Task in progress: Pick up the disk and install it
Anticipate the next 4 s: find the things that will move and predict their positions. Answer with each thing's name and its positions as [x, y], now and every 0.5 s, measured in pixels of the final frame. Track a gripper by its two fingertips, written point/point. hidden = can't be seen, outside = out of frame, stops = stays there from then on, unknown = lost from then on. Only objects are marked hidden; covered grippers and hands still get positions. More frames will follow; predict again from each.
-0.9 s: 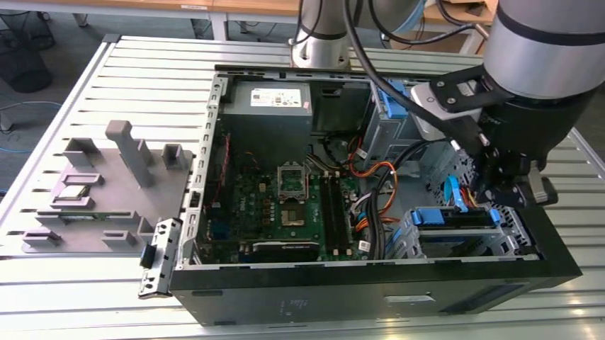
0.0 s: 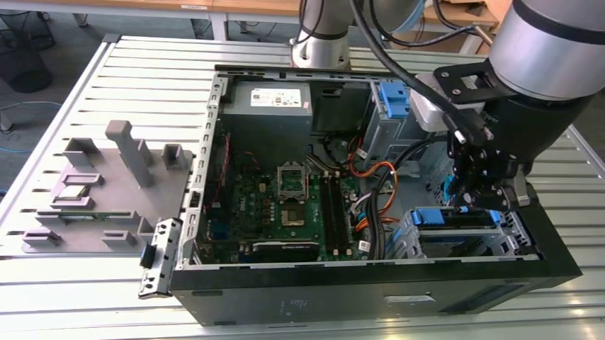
gripper: [459, 193]/[464, 203] [447, 194]/[452, 204] [443, 195]/[448, 205] [444, 193]/[448, 203] [445, 191]/[449, 201] [446, 191]/[450, 201] [458, 190]/[462, 200] [472, 190]/[476, 199] [477, 189]/[481, 199]

